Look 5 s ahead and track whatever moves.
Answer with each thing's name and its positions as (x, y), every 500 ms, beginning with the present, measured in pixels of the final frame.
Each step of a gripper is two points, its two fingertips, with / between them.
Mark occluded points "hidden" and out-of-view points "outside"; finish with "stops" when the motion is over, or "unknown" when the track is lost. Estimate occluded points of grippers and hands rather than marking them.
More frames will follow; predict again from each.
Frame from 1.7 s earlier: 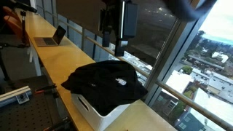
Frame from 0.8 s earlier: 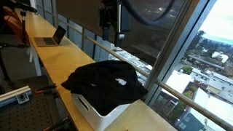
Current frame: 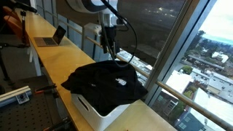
black jacket: (105, 84) (104, 85) (104, 82) (106, 73) (97, 54) (88, 34) (81, 22) (77, 21) (72, 20) (76, 28) (83, 39)
gripper: (114, 59)/(106, 53) (110, 78)/(102, 73) (104, 77)/(101, 74) (109, 47)/(108, 46) (105, 10)/(104, 10) outside outside outside outside outside outside

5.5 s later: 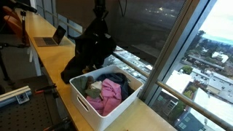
black jacket: (90, 51) (85, 57) (80, 63) stops
pink garment: (107, 98) (107, 98) (107, 98) (107, 98) (107, 98) (107, 98) (108, 98) (108, 99) (108, 100) (108, 96) (110, 84)
dark navy garment: (116, 84) (116, 84) (116, 84) (116, 84) (116, 84) (117, 84) (117, 85) (118, 87) (119, 87) (120, 82) (120, 62)
cream plush toy: (97, 87) (97, 87) (97, 87) (97, 87) (97, 87) (97, 87) (98, 88) (99, 88) (100, 88) (101, 85) (107, 65)
gripper: (101, 25)/(100, 25) (88, 40)/(87, 40) (78, 50)/(77, 50) (80, 53)/(76, 51) (93, 35)/(83, 32) (115, 54)/(104, 50) (118, 81)/(108, 75) (119, 95)/(109, 89) (115, 97)/(110, 93) (116, 87)/(115, 87) (119, 62)/(119, 62)

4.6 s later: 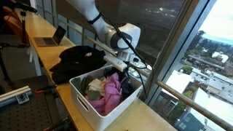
black jacket: (79, 63) (79, 63) (79, 63) (79, 63) (79, 63) (79, 63) (79, 64) (76, 65) (75, 64) stops
pink garment: (108, 95) (111, 82) (117, 49) (104, 19) (95, 29) (91, 46) (82, 60) (75, 68) (73, 66) (71, 65) (78, 67)
dark navy garment: (120, 81) (120, 57) (122, 17) (116, 3) (104, 11) (99, 31) (92, 50) (87, 56) (85, 56) (84, 55) (89, 58)
cream plush toy: (101, 84) (108, 60) (108, 24) (106, 11) (90, 7) (87, 28) (78, 47) (70, 56) (68, 53) (67, 51) (73, 59)
light grey cloth: (95, 88) (97, 84) (100, 86) (102, 91) stops
gripper: (116, 84)/(116, 83) (120, 56)/(120, 56) (120, 18)/(120, 18) outside (103, 4)/(103, 4) (98, 27)/(98, 27) (88, 47)/(88, 47) (77, 55)/(77, 55) (70, 53)/(70, 53) (76, 49)/(76, 49) (94, 53)/(94, 53)

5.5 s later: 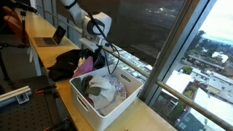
light grey cloth: (102, 91) (102, 91) (102, 91) (102, 91) (102, 92) (101, 94) (101, 96) (101, 96) (105, 93) (118, 71) (113, 44)
brown plush toy: (87, 84) (87, 84) (87, 84) (87, 84) (88, 84) (89, 85) (90, 86) (91, 87) (95, 86) (106, 66) (102, 42)
red and green plush vegetable: (87, 92) (87, 92) (87, 92) (87, 92) (87, 92) (86, 93) (86, 94) (87, 94) (89, 94) (89, 96) (88, 96)
gripper: (91, 66)/(91, 66) (91, 65)/(88, 63) (109, 55)/(100, 52) (116, 67)/(106, 62) (109, 84)/(100, 77) (103, 97)/(96, 89) (102, 102)/(96, 93) (101, 100)/(98, 95) (104, 96)/(103, 94) (120, 75)/(118, 73) (121, 39)/(119, 38)

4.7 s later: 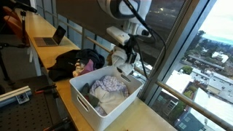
dark navy garment: (91, 59) (91, 59) (91, 60) (92, 60) (92, 61) (92, 63) (91, 63) (91, 63) stops
light grey cloth: (123, 61) (108, 35) (99, 35) (91, 47) (86, 57) (89, 60) (93, 63) (100, 67) (102, 68) (101, 67) (101, 66)
brown plush toy: (111, 57) (97, 35) (88, 35) (81, 46) (77, 55) (80, 56) (84, 57) (91, 57) (91, 57) (87, 56) (86, 56)
gripper: (124, 64)/(122, 62) (114, 33)/(112, 31) (95, 39)/(93, 38) (91, 50)/(89, 49) (85, 63)/(84, 62) (88, 66)/(85, 64) (101, 67)/(94, 62) (110, 69)/(103, 63) (105, 63)/(98, 58) (95, 59)/(87, 54) (93, 58)/(85, 53)

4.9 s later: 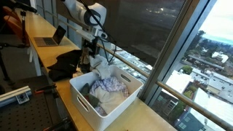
lavender plaid garment: (109, 90) (109, 90) (109, 90) (109, 90) (109, 92) (108, 93) (108, 95) (108, 94) (112, 93) (115, 87) (106, 69)
cream cloth: (110, 99) (110, 99) (110, 99) (110, 99) (110, 99) (109, 100) (108, 101) (109, 97) (114, 90) (117, 78) (106, 57)
gripper: (93, 58)/(85, 53) (96, 54)/(88, 49) (111, 51)/(102, 45) (116, 71)/(108, 64) (117, 86)/(109, 79) (112, 99)/(105, 91) (110, 102)/(104, 96) (110, 94)/(109, 93) (117, 86)/(117, 86) (120, 74)/(120, 74) (109, 50)/(109, 50)

